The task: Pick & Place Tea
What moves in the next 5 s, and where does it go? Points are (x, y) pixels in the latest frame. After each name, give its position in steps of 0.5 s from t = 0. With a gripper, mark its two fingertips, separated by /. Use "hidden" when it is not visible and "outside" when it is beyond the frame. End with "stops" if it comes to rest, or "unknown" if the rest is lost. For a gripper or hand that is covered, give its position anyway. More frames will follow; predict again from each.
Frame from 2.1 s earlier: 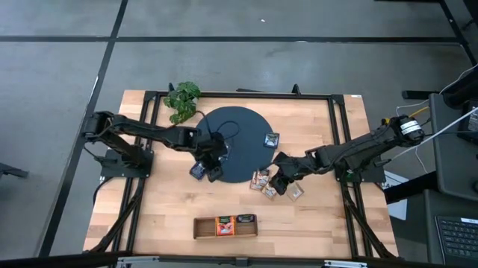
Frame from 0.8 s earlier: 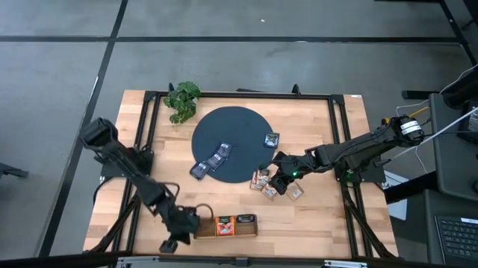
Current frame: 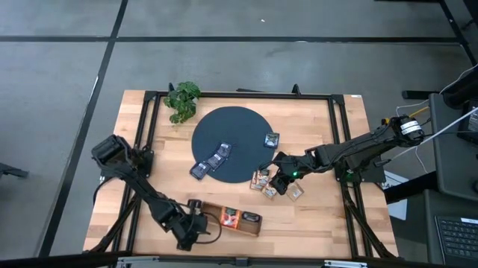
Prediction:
wooden tea box: (231, 219) (238, 211) stops
orange tea packet: (230, 217) (238, 208) stops
beige tea packet: (262, 177) (262, 177) (262, 177) (262, 177) (262, 177) (262, 177) (259, 177) (253, 174) (251, 171) stops
beige tea packet: (258, 182) (258, 182) (258, 182) (258, 182) (258, 182) (258, 182) (254, 181) (248, 178) (245, 175) stops
beige tea packet: (270, 190) (270, 190) (270, 190) (270, 190) (270, 190) (270, 190) (268, 189) (262, 187) (258, 184) stops
robot's left gripper: (201, 227)/(201, 228) (213, 209)/(213, 209) (208, 197)/(208, 197) (225, 163)/(225, 163) (233, 145)/(234, 145) (244, 164)/(244, 164) (249, 170)/(249, 171) (245, 166)/(247, 169) (243, 167)/(246, 170) (243, 170)/(244, 173) (243, 171)/(245, 174)
robot's right gripper: (270, 184)/(272, 180) (270, 184)/(273, 180) (269, 183)/(272, 179) (270, 181)/(273, 178) (266, 179)/(267, 178) (265, 181)/(266, 181) (265, 185)/(266, 184) (256, 180)/(257, 179) (253, 177)/(254, 176) (253, 173)/(253, 173) (258, 170)/(258, 170)

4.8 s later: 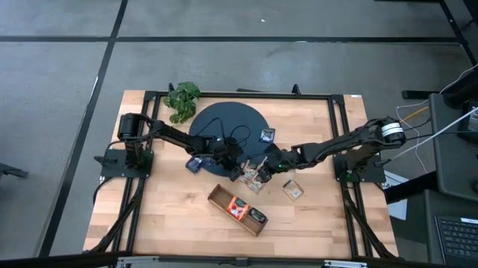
beige tea packet: (249, 170) (248, 170) (244, 171) (243, 171) (242, 172) (241, 172) (241, 172) (241, 172) (239, 170) (228, 170) (226, 171)
robot's left gripper: (243, 171)/(244, 174) (243, 171)/(245, 174) (242, 171)/(244, 174) (236, 174)/(238, 177) (234, 173)/(236, 177) (235, 174)/(237, 177) (236, 175)/(236, 175) (236, 177)/(236, 177) (234, 171)/(234, 171) (221, 171)/(221, 171) (220, 171)/(220, 171)
robot's right gripper: (261, 169)/(261, 169) (255, 173)/(255, 173) (253, 175)/(254, 175) (253, 175)/(253, 175) (253, 175)/(253, 175) (249, 174)/(249, 173) (247, 173)/(247, 173) (244, 177)/(246, 175) (247, 171)/(248, 169) (235, 165)/(236, 163) (231, 168)/(232, 166)

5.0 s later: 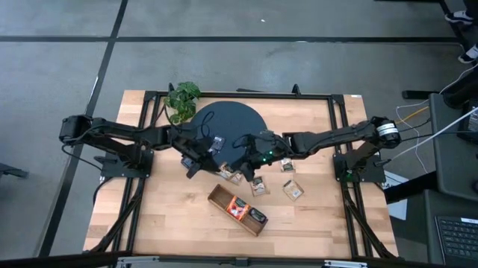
beige tea packet: (226, 171) (227, 175) (228, 179) (228, 184) (225, 191) (225, 190) (225, 189) (225, 191) stops
robot's left gripper: (220, 171)/(220, 171) (221, 169)/(221, 169) (220, 171)/(220, 171) (209, 180)/(209, 180) (209, 180)/(209, 180) (209, 179)/(209, 180) (210, 179)/(209, 179) (210, 179)/(209, 179) (217, 175)/(217, 175) (223, 173)/(223, 173) (232, 165)/(232, 165)
robot's right gripper: (231, 168)/(232, 166) (231, 169)/(232, 167) (232, 169)/(232, 169) (233, 184)/(233, 183) (228, 191)/(228, 191) (229, 184)/(229, 183) (229, 187)/(229, 187) (228, 188)/(230, 186) (234, 187)/(237, 184) (243, 176)/(246, 173) (244, 171)/(246, 170)

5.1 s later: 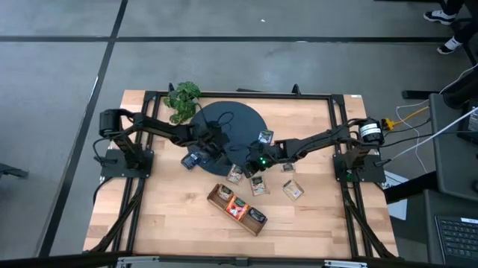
beige tea packet: (235, 175) (235, 175) (235, 175) (233, 175) (232, 175) (232, 175) (231, 174) (231, 174) (225, 172) (217, 170) (210, 167)
robot's left gripper: (232, 165)/(232, 165) (229, 169)/(229, 169) (228, 168)/(228, 168) (225, 174)/(225, 174) (225, 172)/(226, 174) (224, 173)/(226, 177) (226, 174)/(226, 175) (226, 176)/(226, 176) (228, 170)/(228, 170) (215, 163)/(215, 163) (202, 168)/(202, 168)
robot's right gripper: (245, 170)/(247, 168) (243, 173)/(243, 172) (245, 172)/(245, 172) (245, 173)/(245, 173) (244, 173)/(244, 173) (242, 172)/(242, 172) (241, 172)/(242, 172) (241, 174)/(241, 173) (235, 177)/(236, 176) (229, 174)/(232, 173) (224, 169)/(226, 168)

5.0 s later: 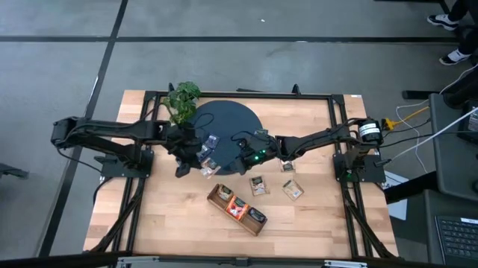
beige tea packet: (210, 167) (212, 167) (215, 167) (218, 176) (225, 189) (226, 191) (225, 191) (223, 195) stops
robot's left gripper: (202, 168)/(202, 168) (209, 169)/(209, 169) (210, 166)/(210, 167) (205, 169)/(204, 172) (203, 169)/(202, 173) (203, 169)/(202, 172) (203, 168)/(203, 171) (204, 167)/(203, 170) (211, 167)/(211, 170) (230, 168)/(230, 171) (247, 157)/(248, 159)
robot's right gripper: (224, 169)/(226, 168) (223, 168)/(224, 166) (222, 166)/(222, 166) (225, 182)/(225, 182) (231, 186)/(231, 186) (232, 189)/(232, 189) (232, 188)/(232, 188) (231, 189)/(232, 187) (248, 188)/(249, 186) (266, 190)/(267, 189) (280, 174)/(281, 174)

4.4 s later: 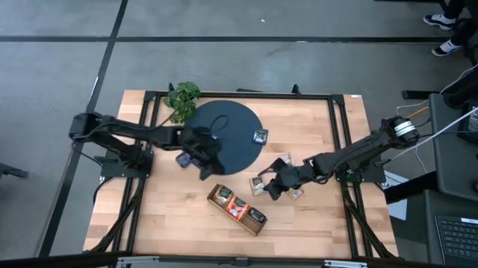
beige tea packet: (286, 163) hidden hidden hidden hidden (269, 159) (264, 161) (258, 162) stops
robot's left gripper: (225, 170)/(225, 173) (245, 157)/(246, 160) (250, 159)/(251, 161) (250, 158)/(251, 160) (254, 153)/(256, 156) (254, 150)/(256, 154) (253, 155)/(256, 159) (252, 158)/(254, 163) stops
robot's right gripper: (264, 189)/(265, 188) (277, 176)/(277, 176) (289, 165)/(290, 165) (292, 169)/(293, 169) (284, 172)/(285, 172) (277, 165)/(277, 165) (271, 167)/(271, 167) (265, 168)/(265, 168) stops

